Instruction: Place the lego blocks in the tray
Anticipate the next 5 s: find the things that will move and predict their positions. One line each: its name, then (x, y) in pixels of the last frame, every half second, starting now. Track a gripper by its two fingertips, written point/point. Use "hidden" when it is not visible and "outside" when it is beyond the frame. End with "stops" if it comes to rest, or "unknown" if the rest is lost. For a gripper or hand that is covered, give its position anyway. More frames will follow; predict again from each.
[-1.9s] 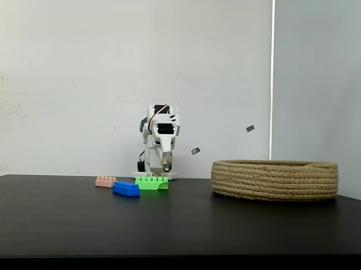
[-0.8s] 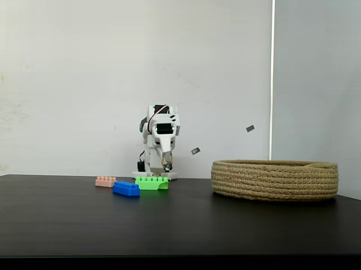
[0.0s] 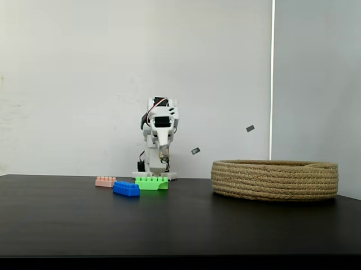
green lego block: (152, 183) (152, 183) (152, 183) (152, 183) (155, 180) (184, 148) (226, 134) (254, 133) hidden hidden hidden
gripper: (170, 159)/(170, 159) (165, 167)/(155, 167) (151, 174)/(133, 175) (150, 192)/(129, 191) (153, 193)/(144, 193) (184, 157)/(175, 158) (233, 126)/(225, 128) (257, 138)/(240, 142) (250, 149)/(220, 160) (165, 150)/(140, 157) (139, 180)/(115, 185)

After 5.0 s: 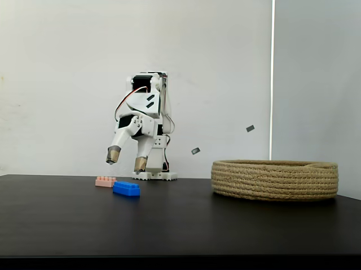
blue lego block: (126, 189) (122, 189) (120, 188) (157, 165) (234, 120) hidden hidden hidden hidden hidden hidden
pink lego block: (106, 182) (106, 182) (106, 182) (106, 182) (106, 182) (106, 182) (106, 182) (106, 182) (106, 182) (106, 182) (127, 165)
gripper: (139, 180)/(115, 185) (124, 198)/(100, 201) (120, 202)/(109, 203) (153, 179)/(144, 179) (231, 127)/(223, 129) (248, 151)/(226, 156) (214, 151)/(183, 155) (145, 168)/(120, 169) (120, 181)/(94, 180) (110, 198)/(92, 197) (123, 186)/(115, 186)

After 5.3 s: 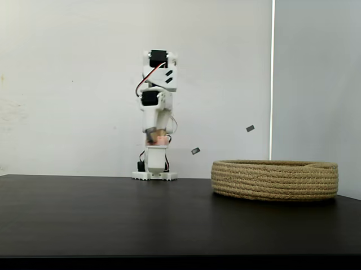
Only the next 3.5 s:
pink lego block: (157, 141) (236, 113) hidden hidden hidden hidden hidden hidden
gripper: (162, 152)/(154, 152) (243, 118)/(234, 121) (264, 130)/(239, 139) (235, 124)/(224, 127) (191, 127)/(191, 127) (179, 159)/(179, 159) (177, 165)/(177, 165) (179, 165)/(179, 165)

